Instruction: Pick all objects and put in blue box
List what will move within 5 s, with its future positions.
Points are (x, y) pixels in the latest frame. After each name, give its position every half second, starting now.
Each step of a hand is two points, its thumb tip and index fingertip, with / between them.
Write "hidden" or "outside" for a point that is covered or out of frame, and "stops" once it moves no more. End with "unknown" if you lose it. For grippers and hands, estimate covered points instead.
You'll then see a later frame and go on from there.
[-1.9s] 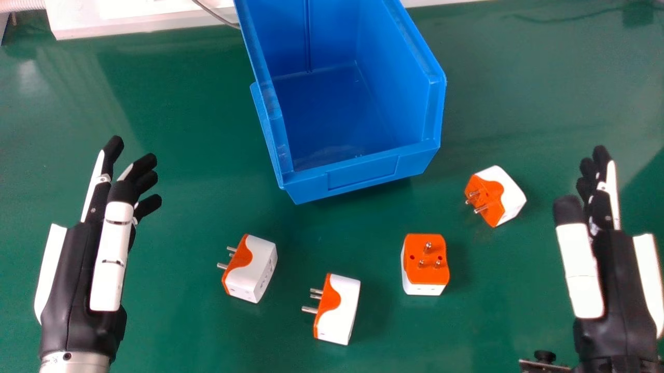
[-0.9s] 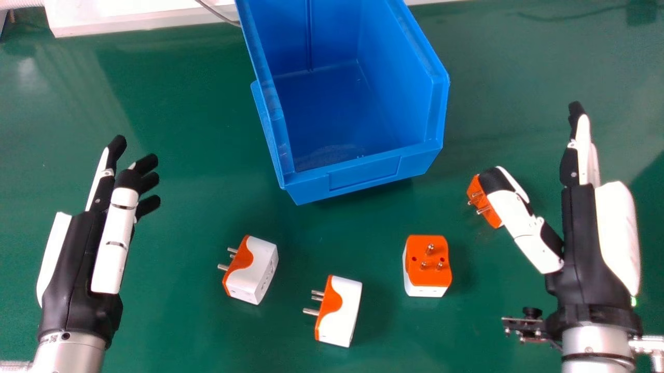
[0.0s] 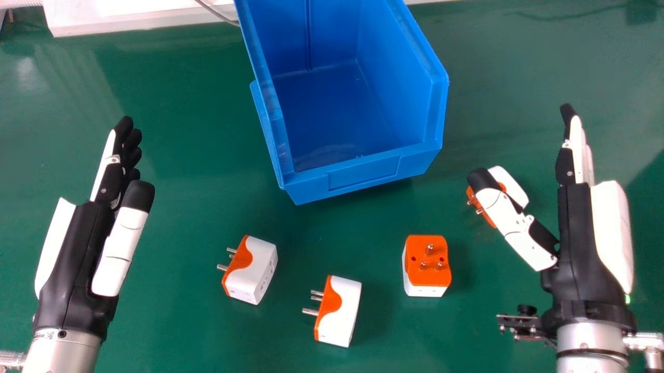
white and orange plug adapter: (498, 196) (498, 196) (498, 196) (498, 196) (498, 196) (498, 196) (499, 192) (499, 189) (500, 187) (509, 180) (512, 183)
right robot hand: (476, 176)/(566, 109) (470, 178)/(556, 116) (465, 183)/(547, 126) (468, 195)/(544, 144) (466, 204)/(537, 151) (465, 212)/(531, 154) (466, 213)/(527, 153) (465, 213)/(524, 154) (466, 212)/(521, 154) (483, 205)/(523, 148) (494, 208)/(521, 148)

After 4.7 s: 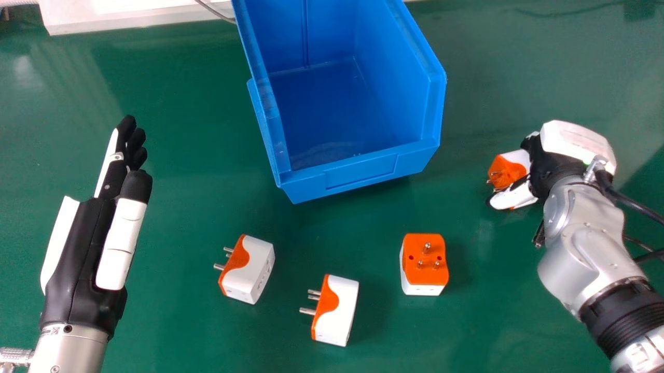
white and orange plug adapter: (514, 177) (511, 188) (504, 185) (501, 187) (500, 186) (498, 181) (477, 163) (431, 131) (385, 100) (353, 62) (349, 47)
left robot hand: (140, 174)/(130, 120) (141, 172)/(131, 116) (141, 174)/(131, 119) (142, 173)/(131, 118) (143, 170)/(132, 115) (145, 167)/(134, 112) (149, 165)/(137, 110) (153, 164)/(141, 110) (157, 164)/(145, 111) (162, 165)/(149, 110) (166, 169)/(152, 115)
right robot hand: (493, 202)/(525, 143) (495, 212)/(518, 151) (475, 207)/(513, 155) (474, 212)/(506, 157) (478, 219)/(500, 155) (478, 221)/(491, 151) (455, 206)/(463, 132) (412, 178)/(416, 100) (370, 149)/(369, 68) (343, 112)/(340, 33) (345, 94)/(342, 20)

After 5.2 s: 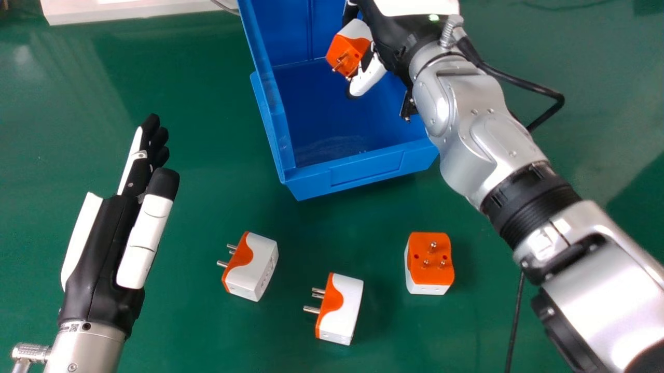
white and orange plug adapter: (353, 49) (346, 57) (338, 65) (324, 82) (327, 101) (329, 119) (338, 128) stops
right robot hand: (350, 93)/(347, 21) (344, 101)/(341, 30) (337, 109)/(331, 38) (324, 121)/(314, 51) (327, 123)/(315, 51) (330, 126)/(315, 51) (333, 126)/(316, 10) (330, 119)/(317, 2) (330, 124)/(333, 0) (340, 173)/(377, 14) (360, 245)/(416, 68)

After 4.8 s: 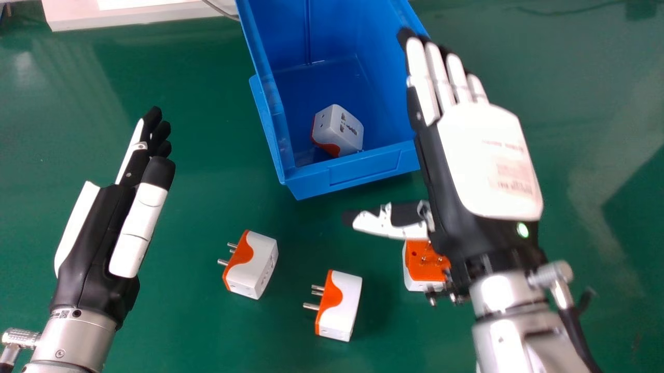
left robot hand: (163, 162)/(156, 111) (165, 160)/(158, 113) (166, 158)/(158, 111) (167, 155)/(158, 108) (168, 154)/(159, 107) (169, 152)/(159, 107) (168, 149)/(158, 105) (165, 146)/(156, 103) stops
right robot hand: (349, 219)/(405, 35) (377, 278)/(431, 111) (404, 304)/(449, 158) (418, 312)/(445, 184) (419, 311)/(421, 190) (419, 311)/(397, 196) (426, 312)/(393, 203) (437, 313)/(404, 211) (443, 315)/(408, 216) (447, 318)/(414, 219) (441, 314)/(413, 219)

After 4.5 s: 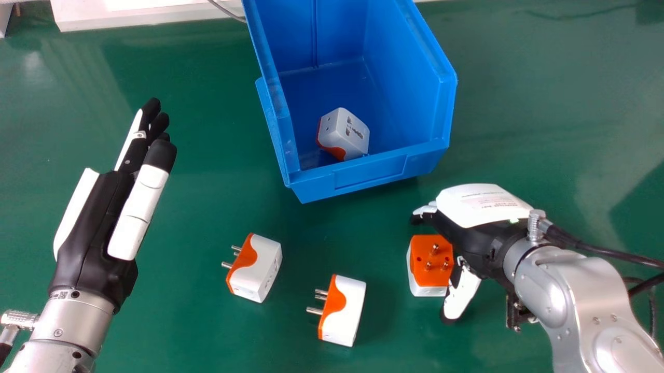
white and orange plug adapter: (427, 264) (427, 264) (427, 264) (425, 263) (423, 260) (423, 260) (424, 260) (428, 253) (426, 231) (409, 183) (383, 111)
left robot hand: (165, 144)/(155, 102) (165, 142)/(155, 99) (166, 139)/(156, 97) (166, 138)/(156, 96) (166, 136)/(156, 94) (166, 135)/(156, 93) stops
right robot hand: (447, 318)/(414, 219) (441, 314)/(413, 219) (434, 311)/(413, 219) (429, 306)/(413, 220) (424, 302)/(413, 222) (424, 300)/(415, 223) (425, 298)/(417, 224) (427, 291)/(421, 218) (423, 269)/(419, 194) (404, 225)/(402, 143) (377, 157)/(378, 69)

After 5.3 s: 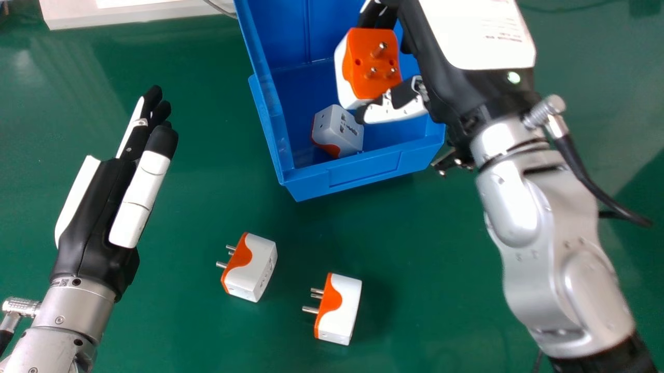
white and orange plug adapter: (367, 67) (357, 60) (348, 52) (335, 59) (322, 67) (314, 77) (308, 90) (336, 76) (343, 71) stops
right robot hand: (360, 116)/(364, 24) (355, 103)/(353, 19) (350, 90)/(341, 15) (339, 97)/(328, 22) (327, 103)/(314, 29) (321, 113)/(307, 39) (323, 121)/(304, 14) (320, 120)/(303, 1) (326, 134)/(329, 0) (336, 153)/(362, 0) (345, 172)/(395, 0)

